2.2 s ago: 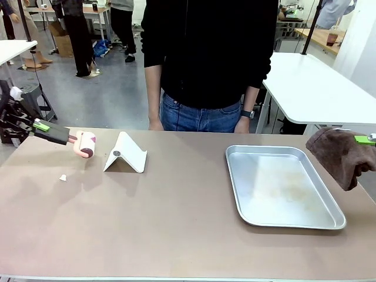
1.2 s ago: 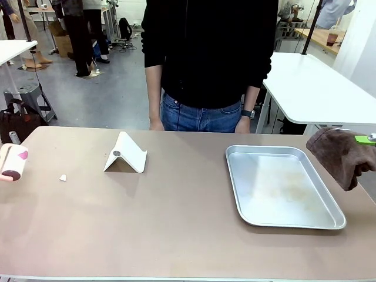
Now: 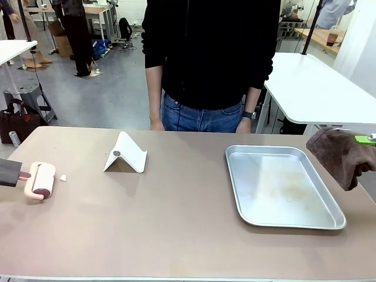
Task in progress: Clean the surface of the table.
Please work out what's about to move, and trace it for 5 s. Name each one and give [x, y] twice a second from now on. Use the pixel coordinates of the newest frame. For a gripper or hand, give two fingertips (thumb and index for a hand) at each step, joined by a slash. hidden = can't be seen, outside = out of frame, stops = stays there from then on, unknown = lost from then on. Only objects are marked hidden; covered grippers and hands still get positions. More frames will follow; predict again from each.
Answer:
pink lint roller with black handle: [19, 176] [35, 174] [49, 171] [48, 159] [23, 140] [0, 134] [0, 133] [0, 133] [0, 133] [0, 130] [5, 116]
brown cloth: [342, 156] [342, 156] [342, 156] [342, 156] [342, 156] [342, 156] [342, 156] [342, 156] [342, 156] [340, 153] [319, 140]
white paper scrap: [63, 177] hidden hidden [69, 156] [44, 136] [15, 128] [3, 127] [1, 127] [1, 127] [2, 124] [16, 111]
hand on the right: [237, 135]/[241, 141] [237, 135]/[241, 141] [237, 135]/[241, 141] [237, 135]/[241, 141] [236, 134]/[240, 140] [235, 134]/[239, 139] [234, 133]/[238, 138] [232, 132]/[236, 137] [231, 131]/[235, 135] [229, 130]/[233, 134] [228, 129]/[231, 133]
robot's left gripper: outside [10, 170]/[7, 175] [27, 165]/[25, 170] [32, 155]/[31, 161] outside outside outside outside outside outside outside
robot's right gripper: [353, 144]/[355, 141] [353, 144]/[355, 141] [353, 144]/[355, 141] [353, 144]/[355, 141] [353, 144]/[355, 141] [353, 144]/[355, 141] [353, 144]/[355, 141] [353, 144]/[355, 141] [353, 144]/[355, 141] [353, 144]/[355, 141] [329, 129]/[330, 127]

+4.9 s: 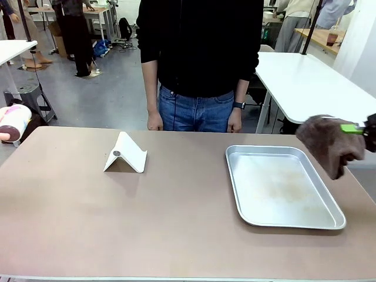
pink lint roller with black handle: [0, 118] [25, 110] [64, 120] [99, 125] [105, 125] [117, 127] [126, 132] [134, 138] [131, 139] [128, 141] [130, 142]
brown cloth: [331, 143] [274, 127] [230, 139] [202, 149] [204, 149] [194, 150] [194, 159] [198, 170] [201, 170] stops
white paper scrap: [9, 112] [45, 104] [86, 117] [120, 124] [126, 124] [136, 125] [143, 131] [149, 139] [144, 139] [141, 143] [141, 144]
robot's left gripper: outside outside [37, 106]/[36, 113] [75, 114]/[73, 120] [81, 115]/[79, 121] [90, 117]/[88, 122] [118, 119]/[115, 124] [118, 128]/[115, 132] [115, 129]/[112, 133] [115, 131]/[111, 135] [119, 130]/[114, 133]
robot's right gripper: [340, 133]/[341, 131] [276, 116]/[276, 114] [221, 126]/[221, 124] [202, 142]/[201, 140] [205, 140]/[205, 139] [197, 140]/[196, 138] [187, 149]/[186, 147] [203, 167]/[201, 166] [207, 167]/[205, 166] stops

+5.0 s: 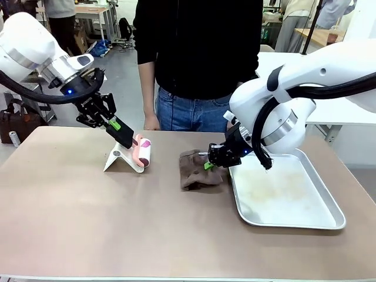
robot's left gripper: [119, 130]/[114, 133] [118, 129]/[113, 131] [120, 131]/[115, 134] [120, 132]/[115, 135] [122, 131]/[110, 138] [123, 124]/[101, 136] [112, 112]/[91, 126] [77, 98]/[61, 118] [11, 113]/[12, 142] [12, 116]/[16, 146] [13, 116]/[17, 147]
robot's right gripper: [207, 169]/[206, 168] [207, 170]/[206, 169] [206, 170]/[205, 169] [205, 170]/[204, 170] [205, 171]/[204, 170] [214, 174]/[197, 165] [219, 163]/[202, 155] [240, 145]/[220, 134] [279, 148]/[271, 125] [317, 157]/[324, 126] [314, 157]/[321, 127]

